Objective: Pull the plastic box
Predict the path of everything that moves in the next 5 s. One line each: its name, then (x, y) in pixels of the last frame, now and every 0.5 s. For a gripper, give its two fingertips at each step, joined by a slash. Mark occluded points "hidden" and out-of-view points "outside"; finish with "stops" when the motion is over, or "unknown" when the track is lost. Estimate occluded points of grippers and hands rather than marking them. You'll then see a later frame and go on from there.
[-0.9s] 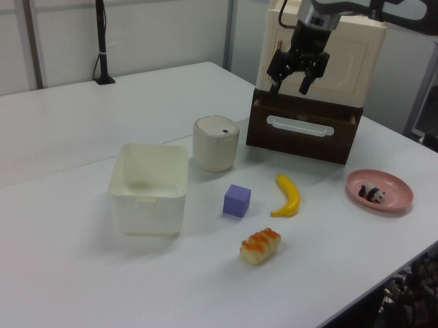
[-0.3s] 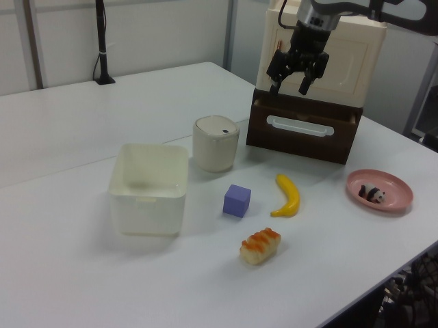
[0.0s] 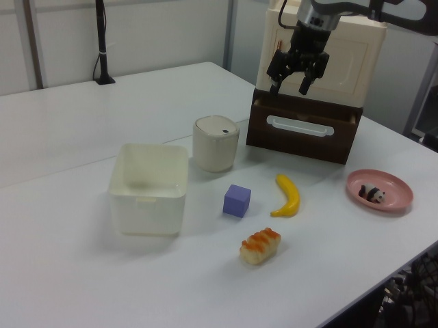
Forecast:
white plastic box: (149, 189) (149, 189) (149, 189) (149, 189) (149, 189) (149, 189) (149, 189) (154, 190) (170, 191) (191, 192) (194, 193)
gripper: (301, 94)/(274, 95) (299, 94)/(272, 94) (273, 98)/(248, 99) (225, 109)/(212, 122) (167, 125)/(154, 142) (159, 143)/(153, 164) (164, 163)/(163, 184) (181, 170)/(182, 190) (198, 168)/(201, 187) (221, 169)/(226, 188) (225, 156)/(227, 176)

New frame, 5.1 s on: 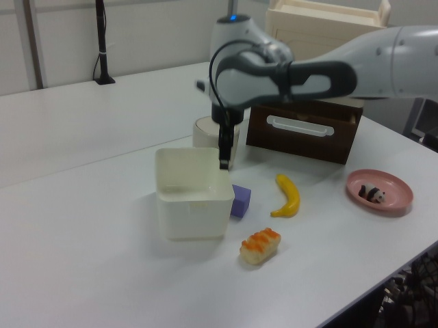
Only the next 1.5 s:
gripper: (226, 148)/(224, 168) (269, 112)/(247, 124) (304, 112)/(276, 119) (305, 113)/(277, 120)

